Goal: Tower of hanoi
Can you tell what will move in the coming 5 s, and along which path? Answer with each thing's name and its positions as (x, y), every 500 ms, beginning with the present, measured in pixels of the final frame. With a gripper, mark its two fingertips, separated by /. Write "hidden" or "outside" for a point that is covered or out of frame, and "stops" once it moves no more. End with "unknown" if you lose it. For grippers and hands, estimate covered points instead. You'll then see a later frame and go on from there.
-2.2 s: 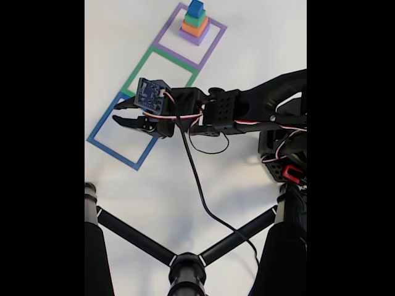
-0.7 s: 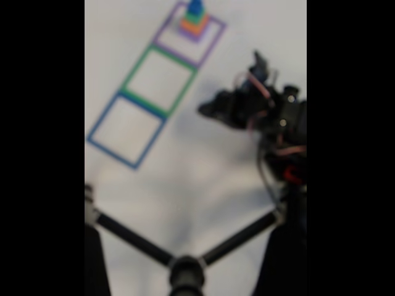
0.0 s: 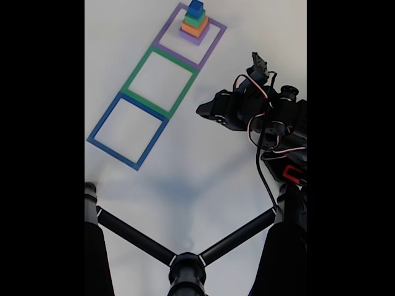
black robot gripper: (197, 112)/(199, 109) (197, 112)/(199, 109) (197, 111)/(199, 108) (198, 106)/(200, 103) (204, 83)/(207, 78) (210, 59)/(214, 53) (214, 40)/(221, 32) (212, 35)/(226, 25) (209, 30)/(232, 18) (200, 26)/(229, 12) (191, 23)/(221, 8)

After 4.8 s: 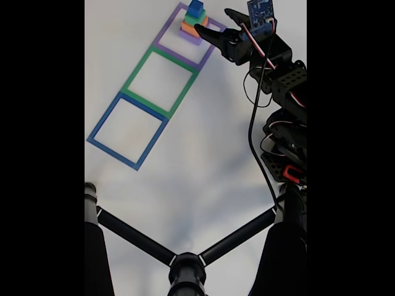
small blue cube: (196, 9) (196, 9) (196, 9) (196, 9) (196, 9) (196, 9) (197, 8) (201, 9) (212, 9) (220, 31) (198, 59)
black robot gripper: (194, 25)/(225, 10) (186, 20)/(216, 4) (182, 15)/(211, 1) (178, 15)/(206, 1) (176, 16)/(202, 1) (182, 11)/(200, 1) (187, 9)/(200, 1) (193, 11)/(204, 3) (204, 15)/(215, 6) (211, 41)/(222, 28) (191, 66)/(203, 53)

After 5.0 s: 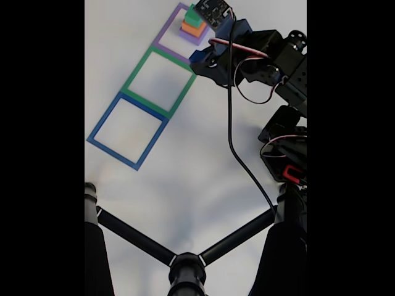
small blue cube: (198, 59) (185, 75) (176, 80) (168, 79) (162, 77) (157, 76) stops
black robot gripper: (191, 66)/(203, 53) (177, 80)/(188, 67) (169, 85)/(179, 72) (161, 83)/(170, 72) (155, 83)/(165, 70) (151, 84)/(163, 68) (163, 75)/(176, 58) (200, 40)/(214, 25) (215, 18)/(237, 4) (207, 18)/(233, 2) (195, 22)/(223, 5)

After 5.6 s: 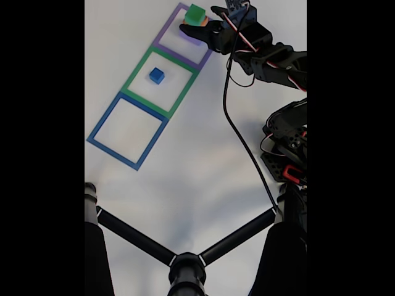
green block: (195, 16) (195, 16) (195, 16) (194, 15) (193, 14) hidden (186, 14) (185, 42) (185, 56) (153, 93) (135, 112)
black robot gripper: (180, 27)/(211, 8) (177, 24)/(207, 7) (175, 22)/(203, 6) (178, 19)/(200, 6) (181, 13)/(198, 5) (175, 5)/(194, 0) (175, 24)/(194, 6) (175, 54)/(192, 30) (176, 69)/(190, 44) (146, 103)/(155, 81) (129, 121)/(135, 101)

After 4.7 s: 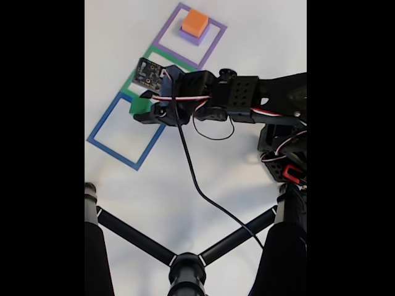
green block: (140, 107) (131, 115) (132, 123) (132, 127) stops
black robot gripper: (134, 117)/(141, 96) (126, 123)/(131, 105) (126, 132)/(131, 114) (125, 141)/(130, 116) (119, 132)/(126, 105) (158, 93)/(167, 70) (195, 59)/(207, 41) (179, 70)/(194, 50) (161, 80)/(179, 57) (142, 84)/(158, 61) (143, 87)/(158, 64)

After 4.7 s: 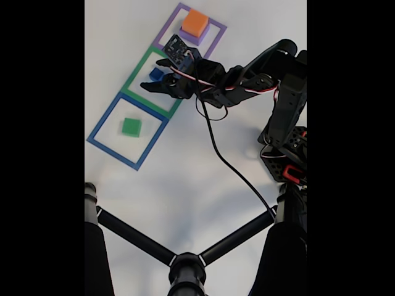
small blue cube: (157, 76) (157, 76) (157, 76) (155, 73) (160, 76) (171, 83) (178, 95) (159, 109) (142, 115) (136, 118) (131, 123)
black robot gripper: (141, 85)/(156, 62) (144, 88)/(160, 65) (150, 84)/(160, 69) (149, 81)/(158, 67) (156, 85)/(165, 70) (169, 93)/(177, 75) (176, 106)/(183, 86) (157, 119)/(162, 99) (139, 124)/(144, 107) (133, 126)/(137, 110) (128, 129)/(131, 115)

